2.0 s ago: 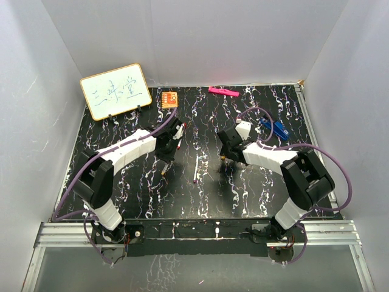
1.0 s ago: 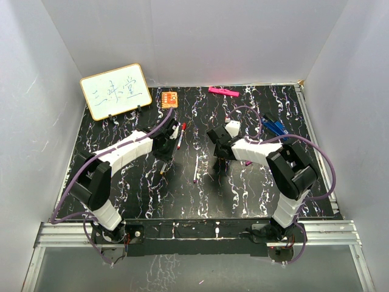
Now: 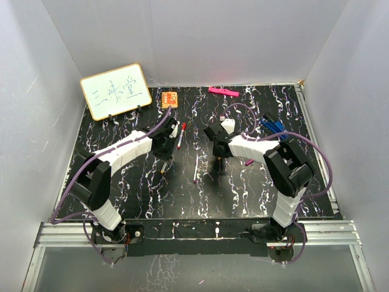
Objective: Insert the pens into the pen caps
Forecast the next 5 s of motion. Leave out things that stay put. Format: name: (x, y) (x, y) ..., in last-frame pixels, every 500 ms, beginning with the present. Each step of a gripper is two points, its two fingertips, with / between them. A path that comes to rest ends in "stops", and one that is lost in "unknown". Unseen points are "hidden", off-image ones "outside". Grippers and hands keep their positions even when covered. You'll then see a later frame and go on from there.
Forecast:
white pen with yellow end: (167, 162) (180, 156) (198, 153) (206, 149) stops
yellow pen cap: (219, 158) hidden (211, 126) (211, 124) (210, 123) (210, 123) (210, 124) (210, 125) (209, 126) (207, 129) (204, 129)
robot's left gripper: (168, 159)/(168, 159) (178, 154)/(178, 154) (197, 149)/(197, 149) (206, 148)/(206, 148) (207, 147)/(207, 147) (207, 147)/(207, 147) (207, 147)/(207, 147) (207, 147)/(207, 147) (207, 146)/(207, 146) (208, 144)/(208, 144) (205, 143)/(205, 143)
robot's right gripper: (220, 153)/(221, 153) (218, 129)/(219, 129) (215, 123)/(215, 123) (211, 123)/(212, 123) (211, 120)/(212, 120) (212, 120)/(213, 119) (211, 120)/(212, 120) (211, 122)/(211, 122) (209, 124)/(210, 124) (208, 128)/(209, 128) (206, 129)/(207, 129)

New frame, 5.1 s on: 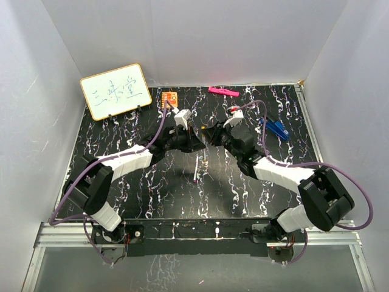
white pen with yellow end: (204, 147) (195, 119) (192, 125) (189, 137) (218, 129) (259, 121) hidden (260, 121) stops
yellow pen cap: (203, 130) (187, 107) (187, 112) (191, 123) (215, 117) (252, 109) hidden hidden hidden hidden hidden
robot's left gripper: (204, 144)/(204, 144) (195, 118)/(195, 118) (191, 121)/(191, 121) (189, 137)/(189, 137) (189, 139)/(189, 139) (190, 141)/(190, 141) (189, 137)/(189, 137) (185, 130)/(186, 130) stops
robot's right gripper: (203, 131)/(204, 131) (200, 158)/(200, 158) (211, 144)/(211, 144) (228, 128)/(229, 128) (230, 127)/(230, 128) (235, 126)/(238, 127) (250, 104)/(258, 107) (251, 108)/(261, 110) (251, 110)/(261, 110) (252, 111)/(260, 111) (253, 112)/(256, 112)

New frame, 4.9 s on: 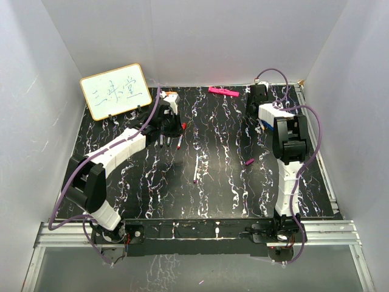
white pen with yellow end: (260, 121) (252, 125) (220, 132) (207, 132) (198, 134) (199, 134) stops
robot's left gripper: (184, 131)/(184, 131) (183, 131)/(183, 131) (178, 135)/(178, 135) (175, 150)/(177, 150) (181, 155)/(187, 156) (189, 162)/(195, 163) (192, 164)/(199, 166) (195, 164)/(200, 166) (190, 169)/(194, 171) stops
robot's right gripper: (252, 112)/(258, 112) (252, 118)/(252, 118) (218, 125)/(218, 125) (206, 124)/(206, 124) (197, 126)/(198, 126) (199, 127)/(207, 127) (219, 122)/(228, 123) (233, 129)/(242, 131) (239, 135)/(248, 138) (242, 143)/(251, 146) (247, 154)/(252, 157)

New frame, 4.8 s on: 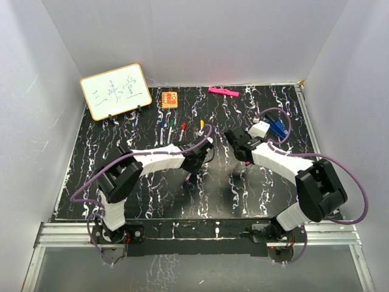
white pen with purple end: (193, 170) (192, 170) (192, 170) (192, 170) (192, 170) (192, 169) (188, 169) (190, 160) (200, 156) (207, 151) (208, 147)
purple pen cap: (249, 162) hidden hidden hidden hidden hidden hidden (224, 133) (220, 129) (216, 119) (213, 120)
robot's left gripper: (192, 171)/(192, 171) (191, 171)/(191, 171) (191, 171)/(191, 171) (191, 171)/(191, 171) (191, 171)/(191, 171) (191, 171)/(191, 171) (187, 170)/(187, 170) (189, 158)/(189, 158) (201, 158)/(201, 158) (207, 152)/(207, 152) (208, 147)/(208, 147)
robot's right gripper: (245, 151)/(251, 154) (248, 157)/(254, 160) (249, 157)/(255, 161) (250, 160)/(255, 163) (250, 158)/(252, 160) (250, 158)/(251, 158) (239, 145)/(241, 145) (226, 128)/(227, 128) (222, 121)/(223, 121) (217, 115)/(218, 115) (214, 116)/(215, 116)

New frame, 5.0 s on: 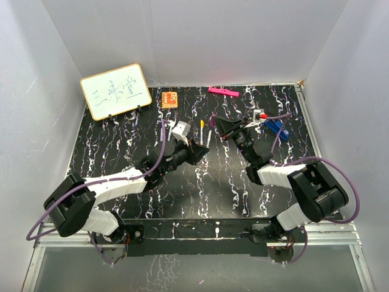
white pen with purple end: (208, 147) (208, 148) (207, 146) (207, 146) (207, 145) (206, 145) (205, 144) (208, 138) (242, 108) (271, 94) (300, 101)
purple pen cap: (213, 120) (211, 121) (210, 123) (210, 124) (210, 125) (207, 127) (207, 127) (207, 122) hidden (275, 89) (302, 97)
robot's left gripper: (208, 148)/(208, 148) (208, 148)/(208, 149) (208, 148)/(208, 148) (208, 148)/(208, 148) (207, 147)/(207, 147) (207, 146)/(207, 146) (206, 142)/(206, 142) (206, 137)/(206, 137) (198, 112)/(198, 112) (191, 114)/(191, 114) (188, 118)/(188, 118)
robot's right gripper: (214, 116)/(215, 116) (213, 117)/(214, 116) (212, 119)/(213, 119) (212, 120)/(212, 119) (211, 120)/(211, 120) (210, 122)/(210, 122) (208, 124)/(208, 124) (208, 122)/(209, 122) (200, 139)/(200, 139) (207, 138)/(207, 138) (237, 90)/(243, 91)

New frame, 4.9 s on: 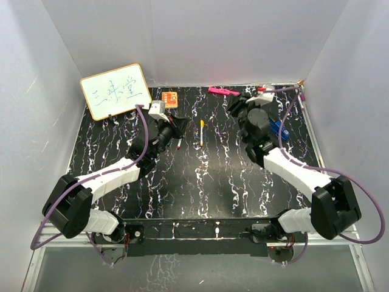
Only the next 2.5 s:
robot's left gripper: (188, 118)/(188, 118) (188, 120)/(188, 120) (187, 119)/(188, 119) (181, 118)/(181, 118) (135, 128)/(144, 125) (117, 138)/(130, 131)
robot's right gripper: (232, 93)/(237, 94) (258, 90)/(268, 95) (252, 92)/(266, 99) (250, 96)/(268, 102) (266, 109)/(284, 118) (287, 118)/(305, 130)

